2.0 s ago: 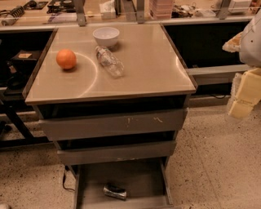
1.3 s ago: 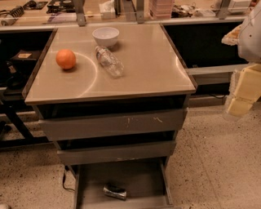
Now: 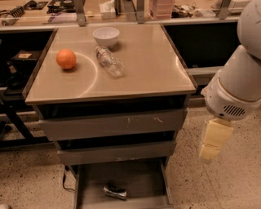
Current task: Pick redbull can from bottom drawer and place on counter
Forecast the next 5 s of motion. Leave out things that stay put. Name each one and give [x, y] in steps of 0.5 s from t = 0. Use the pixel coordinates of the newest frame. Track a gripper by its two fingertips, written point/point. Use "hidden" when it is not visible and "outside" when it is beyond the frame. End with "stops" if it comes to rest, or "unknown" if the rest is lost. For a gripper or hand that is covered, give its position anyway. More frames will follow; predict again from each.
robot gripper: [205, 161]/[202, 93] [190, 190]/[195, 127] [179, 202]/[188, 146] [170, 206]/[181, 157] [161, 207]/[174, 169] [156, 207]/[170, 170] [151, 207]/[166, 176] [145, 207]/[160, 182] [142, 207]/[156, 184] [139, 207]/[154, 185] [136, 207]/[151, 183]

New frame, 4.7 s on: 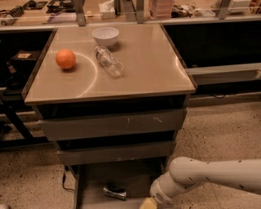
robot gripper: [138, 207]/[152, 185] [135, 207]/[151, 183] [132, 207]/[149, 182] [128, 207]/[145, 183] [125, 207]/[142, 184] [121, 207]/[138, 183] [117, 207]/[135, 183] [117, 207]/[134, 184] [114, 207]/[129, 183] [112, 207]/[125, 182] [113, 207]/[126, 181]

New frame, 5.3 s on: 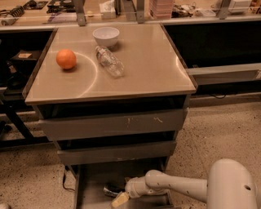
silver and blue Red Bull can: [115, 192] [115, 192] [115, 192] [114, 192] [113, 193] [113, 192] [115, 192] [112, 195] [112, 191] [113, 188] [115, 186]
robot gripper: [112, 206]/[125, 179] [111, 204]/[124, 177] [110, 205]/[123, 178] [108, 205]/[121, 179] [106, 206]/[119, 180] [107, 199]/[118, 181] [109, 194]/[116, 183] [107, 197]/[112, 187] [107, 193]/[113, 183] [108, 190]/[114, 180] [110, 188]/[116, 178]

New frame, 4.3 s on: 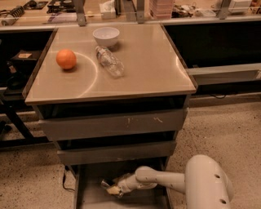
silver and blue Red Bull can: [112, 189] [114, 186] [117, 184] [121, 183] [127, 183] [132, 181] [135, 178] [140, 174] [144, 169] [147, 163] [150, 157]
robot gripper: [107, 191]/[113, 181] [109, 189]/[116, 179] [111, 187]/[118, 177] [115, 186]/[122, 175] [120, 185]/[128, 175] [125, 183]/[133, 173] [127, 180]/[135, 171] [132, 176]/[140, 166] [136, 171]/[145, 161] [138, 165]/[148, 154] [141, 158]/[151, 148]

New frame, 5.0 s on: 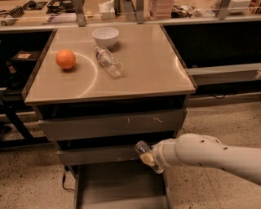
silver and blue Red Bull can: [150, 157] [154, 146] [158, 136] [161, 129] [162, 120] [166, 103] [166, 83] [167, 83] [162, 79] [153, 72] [150, 68]
robot gripper: [141, 158]/[151, 148] [145, 148]/[155, 137] [149, 137]/[160, 126] [152, 130]/[163, 118] [153, 121]/[164, 109] [156, 104]/[167, 92] [155, 86]/[167, 73] [156, 86]/[168, 73] [150, 81]/[162, 69] [142, 75]/[153, 63] [140, 71]/[150, 60]

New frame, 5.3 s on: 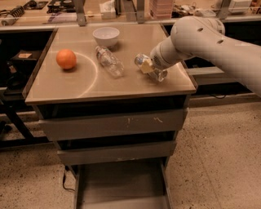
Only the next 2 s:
robot gripper: [141, 71]/[151, 60] [142, 71]/[151, 61] [142, 72]/[152, 62] [138, 75]/[152, 59] [132, 80]/[154, 53]

